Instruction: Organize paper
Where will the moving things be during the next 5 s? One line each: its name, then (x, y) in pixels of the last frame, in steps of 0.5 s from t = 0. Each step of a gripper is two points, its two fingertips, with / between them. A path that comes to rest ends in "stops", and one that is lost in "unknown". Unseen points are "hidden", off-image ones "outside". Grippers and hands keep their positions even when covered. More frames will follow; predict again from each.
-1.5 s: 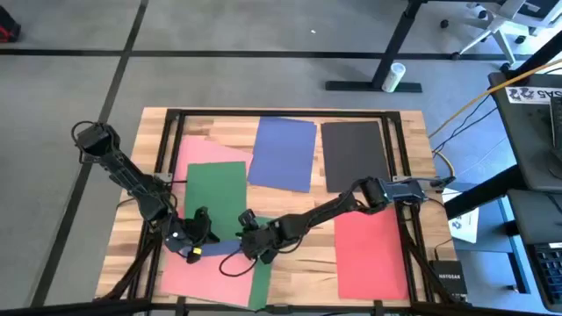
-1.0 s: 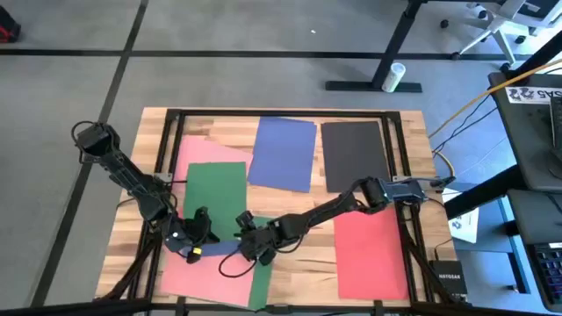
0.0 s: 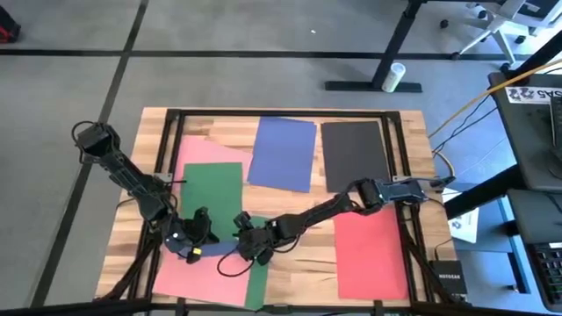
blue paper sheet: (212, 216) (213, 215) (214, 214) (220, 220) stops
green paper sheet: (212, 202) (212, 201) (212, 200) (219, 205) stops
pink paper sheet: (206, 264) (210, 263) (213, 262) (217, 264) stops
green paper sheet: (227, 246) (229, 245) (232, 244) (237, 247) stops
right gripper: (233, 235)/(237, 249) (233, 234)/(237, 248) (233, 233)/(237, 247) (235, 245)/(241, 256) (240, 252)/(244, 264) (241, 255)/(244, 267) (239, 255)/(242, 267) (238, 254)/(242, 265) (237, 253)/(243, 262) stops

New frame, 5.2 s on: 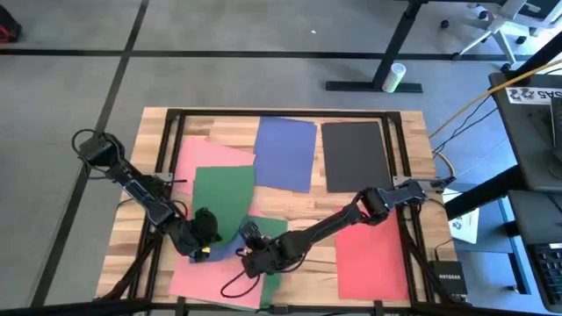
right gripper: (236, 251)/(241, 258) (232, 249)/(238, 256) (229, 247)/(234, 254) (227, 244)/(232, 255) (228, 244)/(233, 256) (230, 241)/(234, 254) (229, 243)/(233, 255) (227, 247)/(232, 259) (230, 248)/(235, 260) (241, 252)/(246, 263) (242, 252)/(247, 263)

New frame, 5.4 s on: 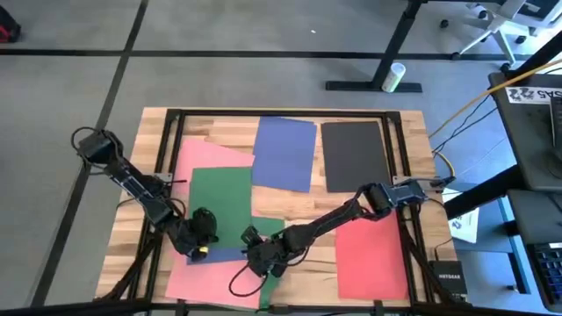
right gripper: (241, 252)/(247, 263) (241, 254)/(246, 264) (241, 254)/(246, 264) (239, 251)/(245, 259) (238, 253)/(243, 257) (236, 253)/(240, 256) (235, 254)/(239, 257) (234, 249)/(239, 253) (233, 246)/(237, 251) (232, 248)/(236, 253) (225, 246)/(228, 250)

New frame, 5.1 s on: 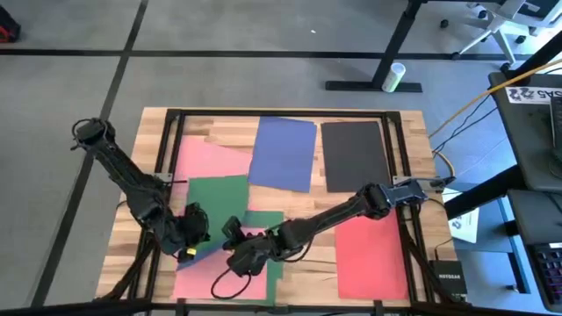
blue paper sheet: (212, 226) (215, 229) (218, 229) (227, 221) (238, 210) (252, 187) (257, 163) (260, 140) (268, 120) (277, 116) (279, 123)
right gripper: (223, 246)/(227, 249) (223, 242)/(225, 245) (224, 237)/(226, 240) (240, 218)/(241, 220) (254, 200)/(256, 203) (265, 169)/(266, 172) (270, 134)/(270, 137) (275, 99)/(274, 101) (282, 70)/(280, 72) (289, 63)/(286, 65) (289, 70)/(286, 71)

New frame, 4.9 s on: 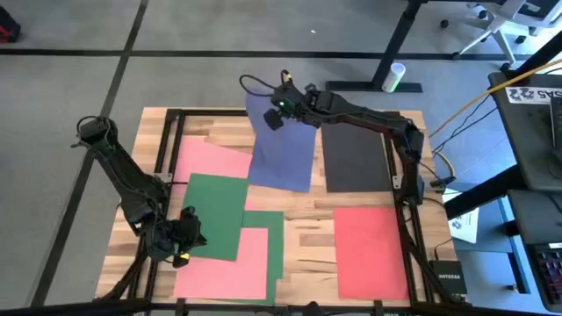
blue paper sheet: (277, 123) (286, 123) (289, 136) (295, 147) (307, 154) (301, 155) (292, 156) (287, 154) stops
right gripper: (286, 71)/(284, 73) (299, 63)/(297, 65) (309, 77)/(307, 79) (319, 90)/(316, 91) (324, 94)/(322, 94) (320, 90)/(317, 90) (316, 91)/(313, 92) stops

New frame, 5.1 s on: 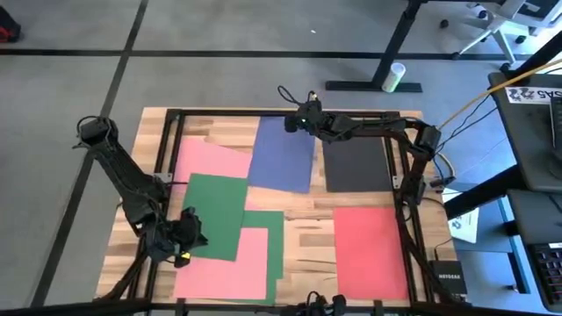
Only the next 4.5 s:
left gripper: (206, 244)/(207, 241) (206, 244)/(207, 241) (206, 244)/(207, 241) (207, 243)/(209, 239) (211, 238)/(213, 234) (214, 233)/(215, 230) (212, 232)/(213, 229) (209, 232)/(211, 228) (208, 215)/(209, 211) (206, 199)/(206, 195)
right gripper: (314, 92)/(311, 92) (315, 93)/(310, 93) (316, 94)/(308, 94) (314, 93)/(306, 92) (305, 92)/(298, 91) (286, 102)/(280, 100) (265, 117)/(259, 116) (243, 131)/(238, 132) stops

